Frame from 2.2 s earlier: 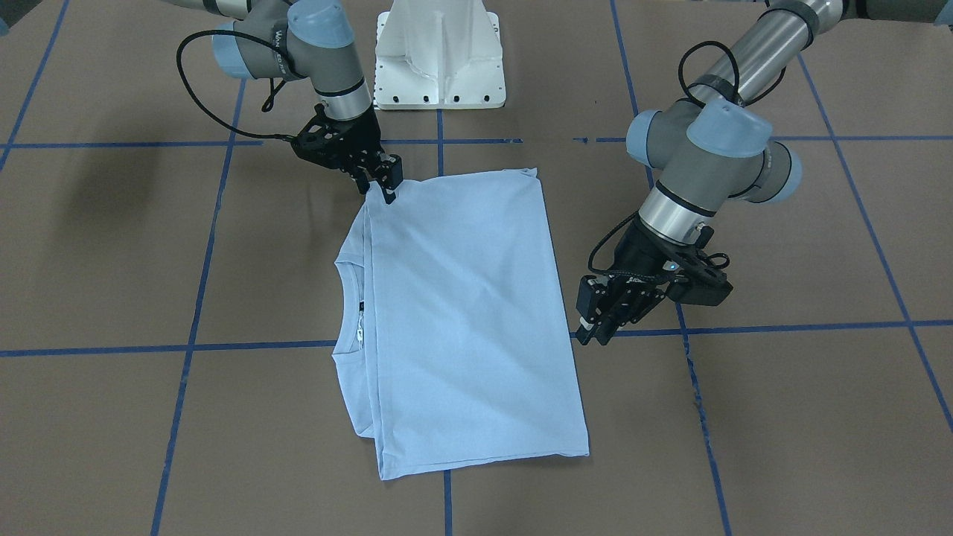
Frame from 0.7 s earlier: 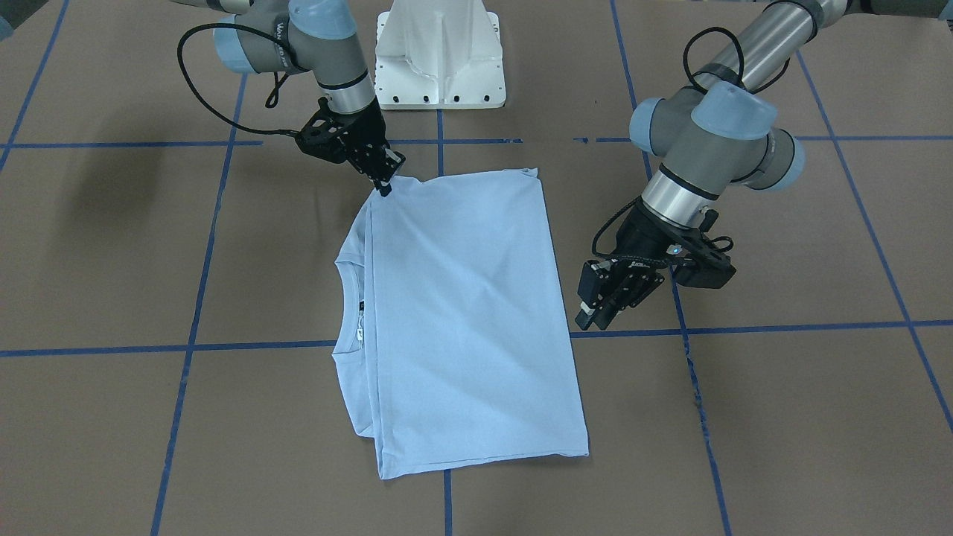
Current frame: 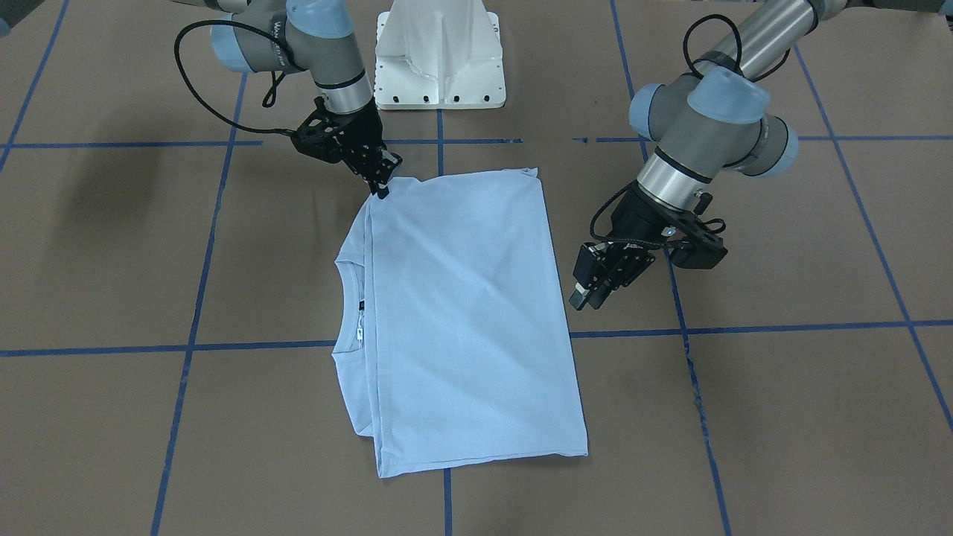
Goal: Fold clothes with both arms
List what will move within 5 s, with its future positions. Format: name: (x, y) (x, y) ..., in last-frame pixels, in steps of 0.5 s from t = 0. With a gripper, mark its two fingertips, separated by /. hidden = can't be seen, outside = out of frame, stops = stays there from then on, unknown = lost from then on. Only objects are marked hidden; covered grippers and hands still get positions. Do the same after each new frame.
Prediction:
light blue T-shirt: (457, 325) (457, 325) (457, 324) (457, 323) (455, 318) (452, 309) (451, 307) (451, 306) (451, 306) (451, 304) (447, 282)
robot's left gripper: (590, 307)/(574, 307) (591, 307)/(575, 307) (592, 307)/(576, 308) (592, 307)/(576, 308) (584, 270)/(569, 271) (551, 201)/(535, 204) (542, 175)/(524, 181) (543, 166)/(526, 173) (528, 166)/(522, 168) (520, 153)/(519, 154) (500, 69)/(500, 69)
robot's right gripper: (383, 197)/(380, 196) (386, 207)/(366, 199) (389, 212)/(371, 204) (382, 206)/(380, 206) (382, 191)/(380, 190) (382, 183)/(381, 182) (385, 180)/(383, 180) (385, 179)/(384, 179) (385, 180)/(384, 180) (384, 176)/(382, 175) (368, 118)/(367, 118)

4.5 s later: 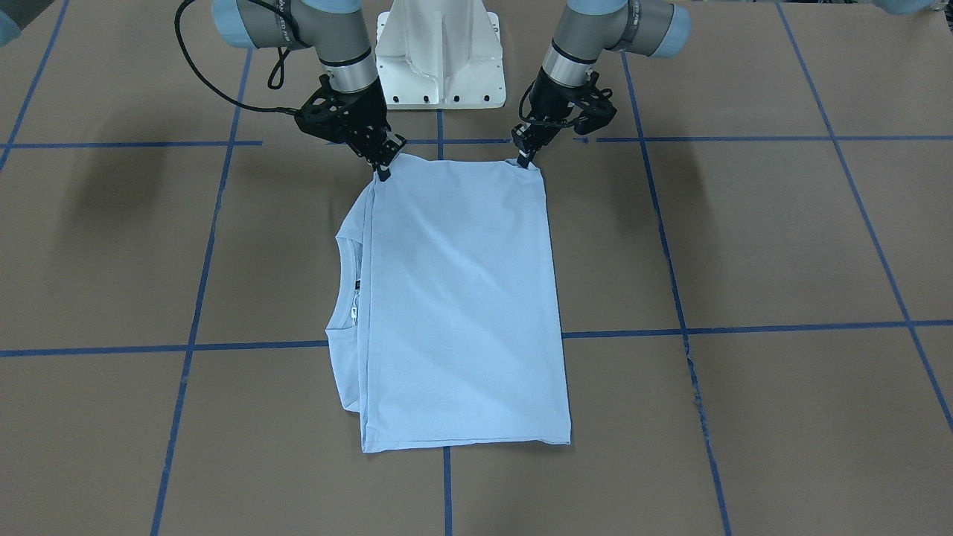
light blue T-shirt: (451, 305) (448, 283) (444, 261) (441, 243) (442, 258) (442, 271) (442, 283) (442, 295) stops
robot's left gripper: (521, 157)/(520, 157) (501, 75)/(501, 75) (504, 82)/(504, 82) (530, 170)/(529, 170) (548, 224)/(547, 224) (577, 341)/(572, 342) (629, 369)/(588, 375) (793, 327)/(734, 314) outside/(921, 263) outside outside
robot's right gripper: (384, 177)/(383, 176) (368, 123)/(367, 123) (358, 119)/(357, 119) (361, 200)/(360, 200) (368, 253)/(367, 253) (380, 349)/(375, 346) (336, 409)/(293, 395) (123, 408)/(65, 399) outside outside outside

